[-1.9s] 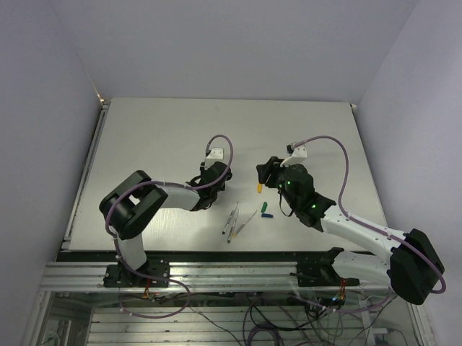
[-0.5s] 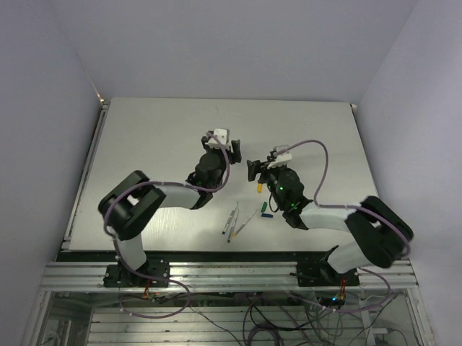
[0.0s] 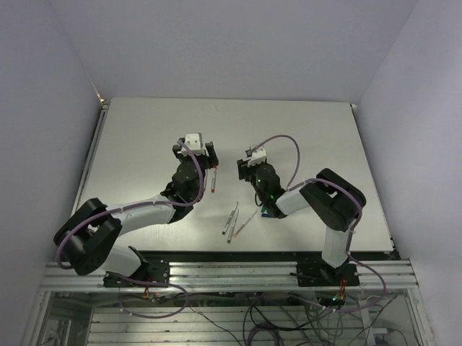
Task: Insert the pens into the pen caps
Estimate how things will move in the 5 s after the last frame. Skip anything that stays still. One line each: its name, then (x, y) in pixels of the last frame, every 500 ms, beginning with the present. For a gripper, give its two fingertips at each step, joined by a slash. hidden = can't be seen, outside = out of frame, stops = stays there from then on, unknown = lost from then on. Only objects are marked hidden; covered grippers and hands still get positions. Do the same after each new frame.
robot's left gripper: (192, 143)/(212, 142) (179, 146)/(199, 143) (177, 147)/(196, 144) (176, 148)/(195, 145) (177, 148)/(196, 146) (179, 148)/(199, 146) (179, 148)/(199, 146) (179, 144)/(198, 143) (189, 140)/(208, 141) (215, 149)/(232, 152) (218, 183)/(234, 189)
robot's right gripper: (238, 161)/(251, 157) (225, 157)/(237, 150) (210, 160)/(222, 149) (219, 157)/(229, 149) (217, 160)/(234, 147) (214, 149)/(230, 139) (212, 148)/(227, 138) (224, 121)/(245, 113) (259, 113)/(281, 114) (283, 146)/(302, 150) (289, 158)/(298, 160)

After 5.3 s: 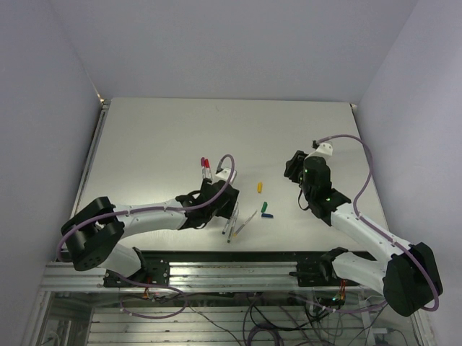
robot's left gripper: (213, 199)/(230, 206) (217, 210)/(231, 217) (216, 214)/(229, 221) (223, 217)/(223, 217) (224, 212)/(224, 212) (221, 200)/(221, 200) (219, 199)/(219, 199) (218, 200)/(218, 200) stops
robot's right gripper: (287, 162)/(298, 165) (287, 166)/(298, 168) (287, 167)/(298, 170) (282, 178)/(292, 180) (266, 197)/(275, 195) (259, 209)/(267, 206) (258, 212)/(266, 209) (259, 214)/(267, 211) (260, 217)/(268, 214) (259, 218)/(270, 215) (263, 221)/(267, 219)

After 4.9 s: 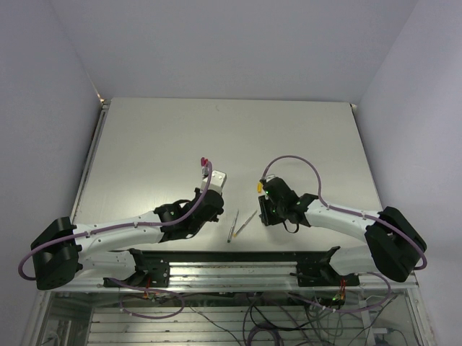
white pen with blue tip: hidden hidden hidden (220, 187) (233, 178) (243, 177) (244, 174) (244, 173) (242, 174) (234, 177) (230, 176)
blue pen cap: hidden hidden hidden hidden (265, 151) (255, 147) (253, 149) (252, 151) (248, 153) (238, 159) (234, 158)
robot's left gripper: (216, 202)/(216, 202) (216, 201)/(216, 201) (215, 201)/(215, 201) (216, 196)/(216, 196) (232, 184)/(232, 184) (243, 183)/(243, 183) (243, 180)/(243, 180) (243, 180)/(243, 180) (242, 179)/(242, 179) (235, 180)/(235, 180) (231, 182)/(231, 182)
robot's right gripper: (262, 220)/(267, 218) (260, 220)/(268, 217) (260, 218)/(261, 218) (257, 187)/(258, 187) (265, 152)/(266, 152) (257, 145)/(258, 145) (255, 147)/(256, 147) (254, 148)/(255, 148) (250, 152)/(251, 151) (238, 158)/(239, 158) (230, 164)/(231, 163)

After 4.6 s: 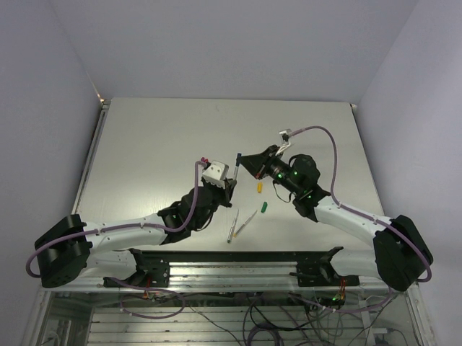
white pen with blue tip: (234, 177) (230, 176) (225, 175) (223, 174) hidden hidden hidden (196, 177) stops
blue pen cap: (238, 159) (233, 158) (228, 157) (225, 156) hidden hidden hidden hidden (194, 164) stops
robot's left gripper: (235, 180)/(235, 180) (231, 182)/(231, 182) (228, 180)/(228, 180) (213, 176)/(213, 176) (195, 176)/(195, 176) (192, 178)/(203, 177) (191, 171)/(203, 170) (205, 177)/(218, 179) (215, 204)/(228, 210) (220, 217)/(232, 226) (221, 219)/(233, 227)
robot's right gripper: (238, 159)/(239, 158) (230, 164)/(231, 163) (229, 167)/(235, 166) (247, 156)/(261, 154) (257, 163)/(272, 164) (258, 164)/(273, 165) (258, 164)/(273, 165) (268, 166)/(279, 168) (276, 183)/(285, 186) (274, 185)/(284, 188) (273, 186)/(283, 189)

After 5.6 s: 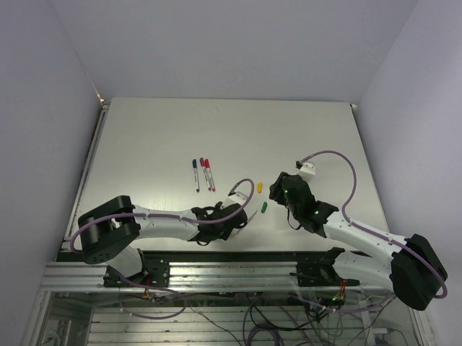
green pen cap: (264, 207) (264, 207) (264, 207) hidden hidden hidden hidden hidden hidden (271, 146) (264, 147)
robot's left gripper: (219, 224)/(226, 229) (225, 225)/(225, 225) (220, 223)/(220, 223) (220, 204)/(220, 204) (217, 206)/(217, 206) (216, 205)/(216, 205) (215, 204)/(215, 204) (217, 203)/(217, 203) (236, 186)/(236, 186) (249, 183)/(249, 183) (252, 182)/(252, 182)
robot's right gripper: (271, 186)/(282, 189) (272, 186)/(282, 189) (273, 193)/(278, 194) (263, 201)/(271, 202) (261, 200)/(268, 201) (263, 205)/(268, 206) (264, 204)/(267, 204) (266, 200)/(267, 200) (282, 154)/(283, 154) (273, 140)/(274, 139) (265, 142)/(266, 142)

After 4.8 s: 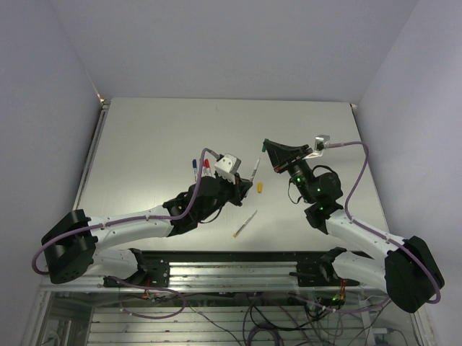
green pen cap: (265, 145) (261, 150) (261, 152) (260, 152) (260, 153) (260, 153) (260, 153) (260, 153) (260, 152) (257, 153) (253, 157)
robot's right gripper: (266, 141)/(267, 141) (263, 146)/(264, 146) (262, 147)/(263, 147) (262, 149)/(263, 149) (261, 149)/(262, 149) (260, 150)/(261, 149) (261, 150)/(262, 150) (261, 149)/(262, 149) (261, 148)/(262, 148) (258, 150)/(259, 149) (249, 156)/(249, 155)

